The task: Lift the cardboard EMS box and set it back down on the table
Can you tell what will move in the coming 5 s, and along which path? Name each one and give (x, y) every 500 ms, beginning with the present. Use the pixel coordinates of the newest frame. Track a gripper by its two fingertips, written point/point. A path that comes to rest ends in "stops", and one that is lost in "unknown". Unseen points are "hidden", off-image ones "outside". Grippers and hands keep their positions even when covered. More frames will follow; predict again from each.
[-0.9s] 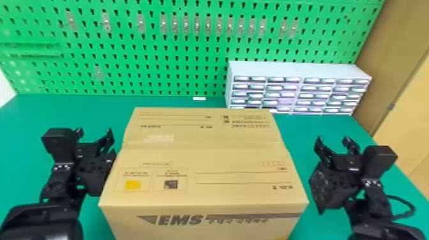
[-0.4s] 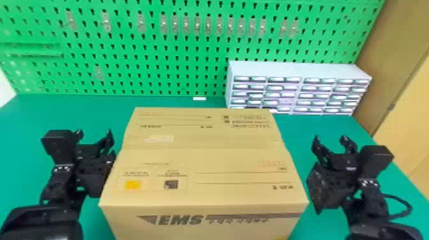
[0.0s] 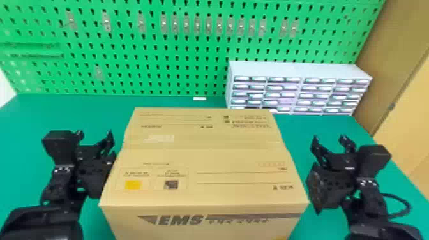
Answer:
cardboard EMS box: (204, 178) (204, 174) (204, 170) (204, 165) (204, 163) (204, 163) (205, 163) (210, 162) (215, 162) (218, 161) (218, 159)
left gripper: (81, 132)/(111, 132) (81, 132)/(111, 132) (81, 132)/(111, 132) (81, 132)/(111, 132) (81, 132)/(111, 132) (81, 132)/(111, 132) (83, 132)/(113, 132) (94, 132)/(123, 132) (104, 132)/(133, 132) (109, 130)/(138, 130) (110, 127)/(140, 128)
right gripper: (314, 137)/(342, 136) (314, 137)/(342, 136) (314, 137)/(342, 137) (314, 137)/(342, 137) (314, 137)/(342, 137) (314, 137)/(342, 137) (313, 136)/(341, 136) (308, 130)/(336, 130) (302, 124)/(331, 123) (299, 122)/(328, 120) (298, 121)/(326, 120)

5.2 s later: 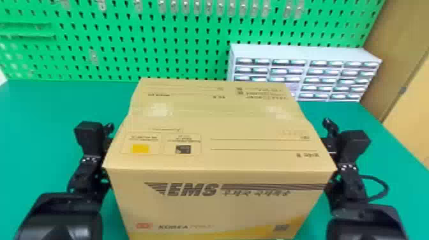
cardboard EMS box: (219, 159) (219, 142) (219, 129) (219, 123) (219, 119) (219, 120) (218, 123) (217, 137) (216, 152) (213, 158) (213, 158)
left gripper: (111, 125)/(140, 127) (110, 108)/(139, 110) (109, 95)/(139, 97) (109, 88)/(138, 90) (108, 82)/(137, 85) (108, 82)/(137, 85) (108, 86)/(137, 88) (107, 98)/(136, 100) (108, 113)/(137, 115) (107, 125)/(137, 126) (104, 126)/(134, 127)
right gripper: (298, 121)/(326, 119) (301, 106)/(329, 104) (303, 94)/(331, 93) (305, 88)/(334, 87) (306, 86)/(335, 84) (306, 86)/(335, 85) (305, 86)/(334, 85) (300, 100)/(328, 99) (296, 114)/(324, 113) (291, 127)/(319, 125) (299, 129)/(327, 129)

